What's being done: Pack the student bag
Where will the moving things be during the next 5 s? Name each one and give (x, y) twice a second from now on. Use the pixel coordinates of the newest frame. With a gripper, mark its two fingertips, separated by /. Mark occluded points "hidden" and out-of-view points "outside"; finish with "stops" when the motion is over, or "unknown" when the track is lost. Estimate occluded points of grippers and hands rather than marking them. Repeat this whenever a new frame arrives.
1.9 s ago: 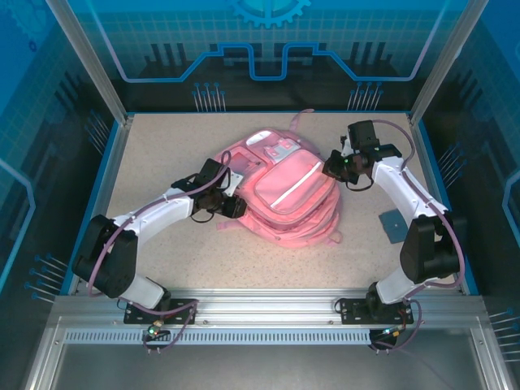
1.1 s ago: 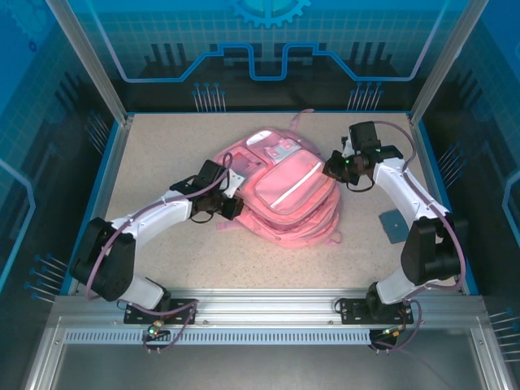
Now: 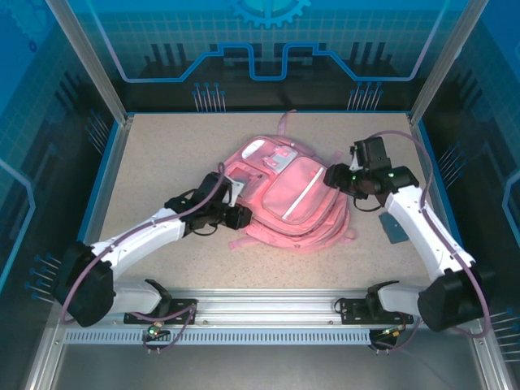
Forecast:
pink backpack: (288, 194) (287, 194) (287, 194) (287, 194) (287, 194) (291, 178) stops
robot's left gripper: (241, 214)/(249, 216) (229, 207)/(241, 201) (235, 206)/(245, 198) (237, 207)/(247, 199) (237, 207)/(248, 199) (237, 205)/(249, 197) (233, 209)/(246, 199) (233, 209)/(246, 199) (233, 209)/(246, 199) (234, 210)/(247, 199) (257, 211)/(267, 203)
robot's right gripper: (328, 179)/(343, 185) (284, 220)/(300, 220) (289, 215)/(304, 216) (296, 187)/(316, 185) (281, 225)/(304, 213) (313, 197)/(336, 189) (283, 219)/(295, 218) (282, 216)/(291, 217) (279, 211)/(287, 212) (285, 211)/(286, 211) (283, 212)/(283, 212)

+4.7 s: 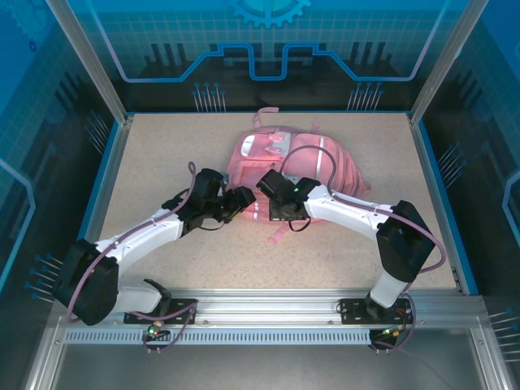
robot's left gripper: (242, 210)/(254, 200) (260, 208)/(268, 201) (265, 196)/(265, 196) (265, 196)/(265, 196) (265, 196)/(265, 196) (265, 196)/(265, 196) (266, 196)/(266, 196) (271, 198)/(272, 198) (265, 197)/(265, 197) (256, 192)/(256, 192) (257, 192)/(257, 192)
robot's right gripper: (284, 211)/(284, 211) (284, 212)/(284, 212) (288, 211)/(289, 211) (277, 212)/(286, 212) (275, 211)/(284, 212) (277, 211)/(284, 213) (285, 212)/(286, 212) (304, 212)/(304, 212) (328, 215)/(329, 215) (317, 218)/(329, 217) (283, 201)/(294, 200)

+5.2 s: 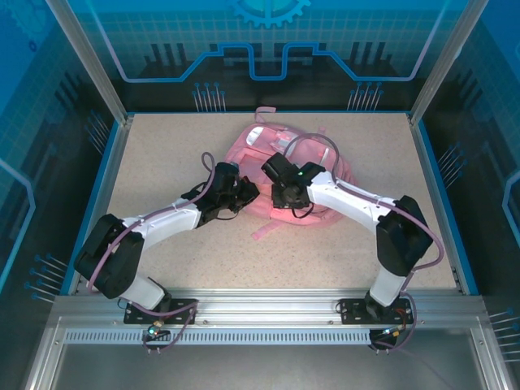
pink backpack: (287, 175) (287, 175) (287, 175) (287, 175) (287, 175) (286, 175) (286, 175) (284, 175) (274, 175) (257, 175) (252, 175)
robot's left gripper: (257, 192)/(257, 192) (257, 193)/(257, 193) (255, 193)/(256, 193) (256, 193)/(257, 193) (258, 194)/(258, 194) (257, 194)/(258, 194) (258, 196)/(258, 196) (255, 195)/(255, 195) (228, 198)/(240, 189) (234, 213)/(242, 204) (241, 208)/(241, 207)
robot's right gripper: (280, 201)/(291, 201) (284, 200)/(284, 200) (309, 212)/(310, 212) (283, 199)/(294, 203) (285, 200)/(293, 205) (285, 202)/(289, 204) (299, 205)/(299, 205) (330, 204)/(331, 204) (297, 204)/(298, 204) (254, 205)/(254, 205) (262, 207)/(262, 206)

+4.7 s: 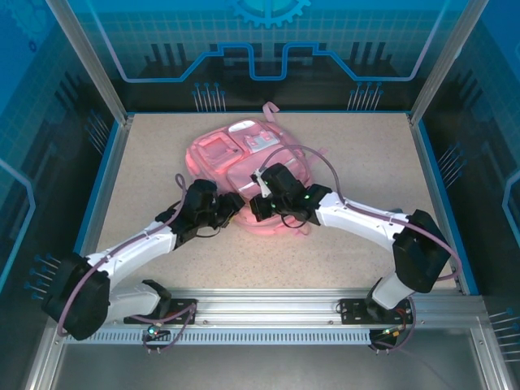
pink backpack: (252, 175) (252, 175) (242, 179) (231, 176) (230, 177) (233, 178) (235, 177) (233, 178) (232, 180) stops
robot's left gripper: (236, 211)/(243, 203) (239, 208)/(239, 208) (214, 213)/(220, 207) (194, 215)/(207, 203) (206, 212)/(213, 203) (209, 209)/(209, 209) (210, 213)/(216, 205) (213, 211)/(217, 205) (214, 207)/(214, 207) (213, 209)/(213, 209) (209, 217)/(219, 208)
robot's right gripper: (252, 206)/(253, 205) (276, 202)/(277, 202) (289, 189)/(290, 189) (234, 205)/(235, 205) (226, 208)/(226, 208) (249, 201)/(249, 201) (246, 201)/(247, 201) (234, 208)/(234, 207) (256, 202)/(256, 202) (274, 182)/(275, 182) (275, 173)/(288, 171)

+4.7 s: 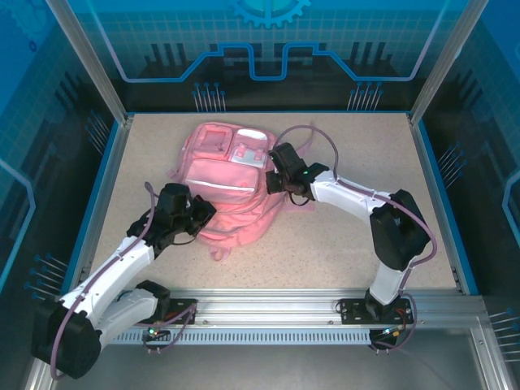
robot's left gripper: (213, 210)/(214, 210) (206, 211)/(219, 202) (212, 193)/(225, 185) (215, 190)/(229, 182) (219, 186)/(231, 179) (226, 177)/(237, 171) (236, 172)/(240, 170) (240, 174)/(241, 173) (233, 165)/(245, 158) (224, 178)/(241, 171) (233, 212)/(246, 210)
robot's right gripper: (275, 178)/(275, 178) (268, 175)/(286, 171) (250, 188)/(264, 183) (254, 202)/(265, 194) (258, 204)/(268, 195) (257, 201)/(262, 193) (260, 200)/(260, 199) (252, 214)/(252, 214) (240, 219)/(255, 208) (273, 190)/(293, 194) (268, 193)/(285, 201)

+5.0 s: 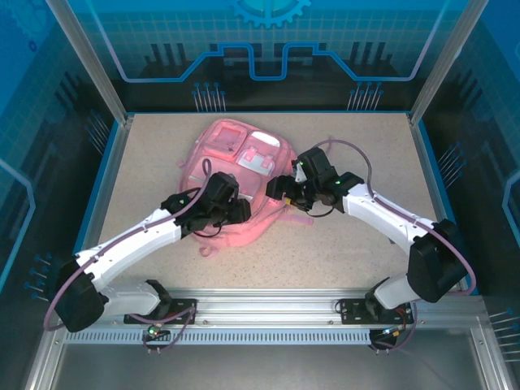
pink backpack: (234, 180) (234, 180) (234, 180) (235, 181) (240, 181) (250, 183) (262, 190) (262, 190) (262, 189) stops
robot's left gripper: (233, 212)/(246, 211) (237, 218)/(245, 218) (243, 218)/(243, 218) (243, 216)/(243, 216) (229, 213)/(230, 213) (242, 212)/(242, 212) (276, 218)/(276, 218) (275, 219)/(275, 219) (252, 218)/(252, 218) (225, 204)/(225, 204) (208, 194)/(230, 195)
robot's right gripper: (268, 193)/(285, 201) (265, 195)/(282, 202) (260, 198)/(275, 206) (247, 197)/(256, 202) (264, 195)/(265, 195) (287, 188)/(302, 196) (293, 193)/(306, 206) (290, 197)/(299, 207) (295, 196)/(297, 197) (296, 194)/(297, 195) (306, 188)/(329, 197)

